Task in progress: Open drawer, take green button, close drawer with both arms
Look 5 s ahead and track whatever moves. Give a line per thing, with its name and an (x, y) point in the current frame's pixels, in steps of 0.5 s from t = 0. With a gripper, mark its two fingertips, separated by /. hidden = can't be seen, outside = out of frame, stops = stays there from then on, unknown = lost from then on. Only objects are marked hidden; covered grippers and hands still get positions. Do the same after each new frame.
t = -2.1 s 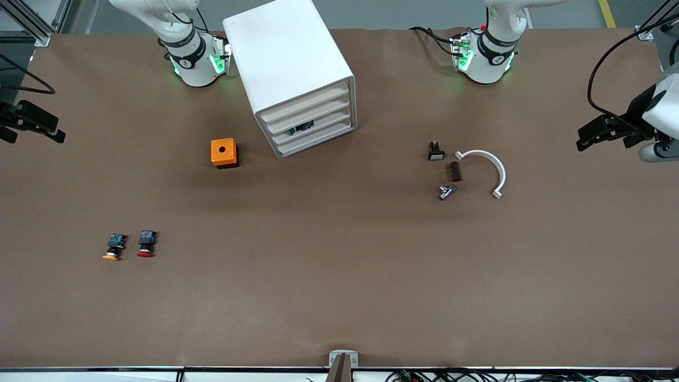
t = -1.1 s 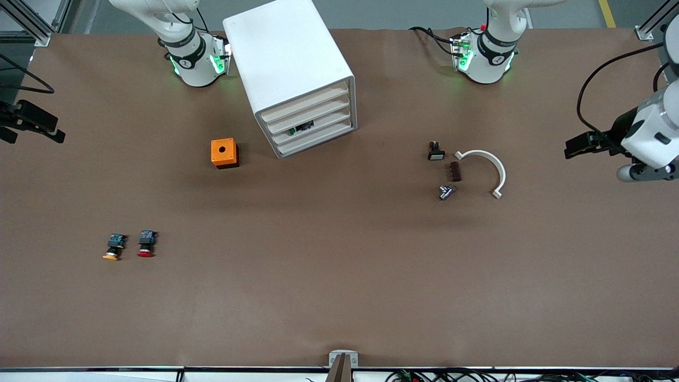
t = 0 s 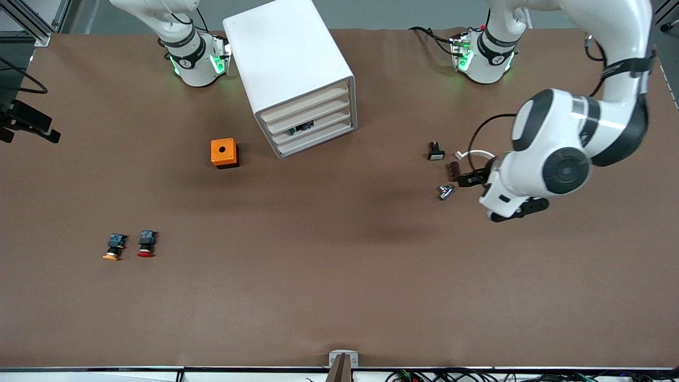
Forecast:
green push button: (301, 128) (301, 128) (301, 128) (301, 128) (301, 128) (301, 128) (301, 128) (301, 128) (301, 128) (303, 130) (310, 144)
white drawer: (298, 104) (298, 104) (298, 104) (298, 104) (298, 104) (298, 104) (298, 104) (298, 104) (298, 104) (299, 106) (305, 120)
robot's left gripper: (464, 178)/(497, 168) (413, 193)/(435, 170) (383, 195)/(394, 167) (366, 181)/(368, 157) (348, 151)/(350, 134) (340, 142)/(340, 132) (332, 129)/(332, 119) (332, 113)/(332, 107) (332, 109)/(332, 107) (333, 110)/(333, 109) (341, 128)/(341, 126)
robot's right gripper: (14, 138)/(57, 139) (9, 137)/(53, 139) (9, 137)/(53, 138) (9, 137)/(52, 138) (9, 137)/(52, 138) (44, 131)/(82, 142) (95, 120)/(127, 141) (126, 120)/(155, 143) (170, 121)/(196, 147) (220, 126)/(243, 152) (258, 136)/(279, 160)

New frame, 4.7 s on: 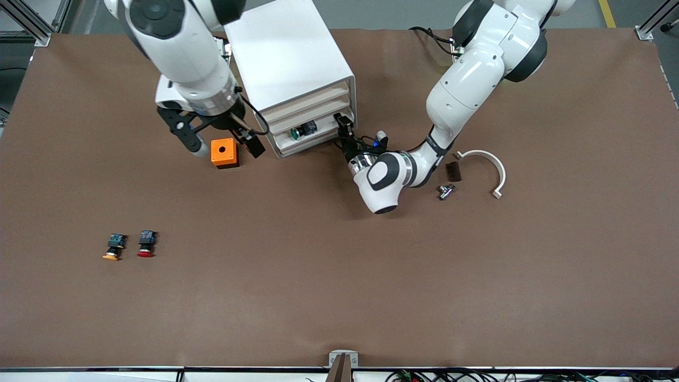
green push button: (303, 131) (314, 153) (316, 159) (317, 164) (317, 164) (317, 165) (317, 167) (298, 178) (250, 201) (204, 222) (175, 237)
white drawer: (299, 107) (309, 127) (312, 133) (314, 138) (314, 138) (314, 138) (314, 138) (314, 138) (314, 138) (313, 136) (309, 128)
robot's left gripper: (335, 115)/(335, 113) (346, 138)/(346, 136) (352, 149)/(352, 147) (352, 160)/(353, 149) (353, 177)/(363, 154) (358, 188)/(373, 163) (356, 200)/(375, 177) (350, 212)/(371, 191) (344, 209)/(368, 193) (330, 193)/(355, 181) (319, 174)/(344, 163)
robot's right gripper: (235, 128)/(258, 154) (269, 137)/(289, 161) (295, 152)/(313, 175) (309, 154)/(326, 175) (311, 151)/(328, 171) (314, 158)/(324, 169) (315, 161)/(323, 170) (295, 171)/(305, 180) (244, 196)/(257, 202) (182, 218)/(198, 222) (153, 236)/(167, 237)

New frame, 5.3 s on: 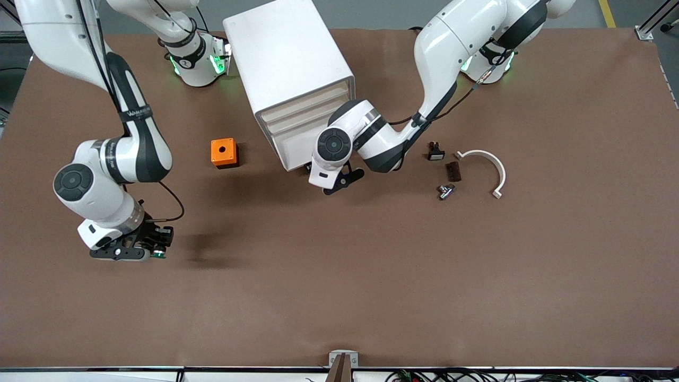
green push button: (160, 245) (167, 244) (174, 244) (180, 243) stops
white drawer: (308, 124) (304, 117) (301, 110) (298, 104) stops
robot's left gripper: (313, 166)/(337, 153) (306, 152)/(329, 138) (304, 142)/(327, 128) (304, 138)/(326, 124) (303, 137)/(325, 123) (304, 142)/(326, 127) (324, 175)/(347, 158) (389, 203)/(417, 186) (456, 176)/(491, 167) (537, 135)/(578, 133) (574, 140)/(613, 139)
robot's right gripper: (152, 244)/(166, 244) (160, 245)/(173, 246) (170, 242)/(183, 243) (158, 245)/(184, 247) (135, 240)/(166, 241) (107, 218)/(142, 218) (79, 187)/(118, 187) (57, 161)/(99, 161) (48, 149)/(91, 149) (41, 151)/(85, 152) (32, 150)/(77, 151)

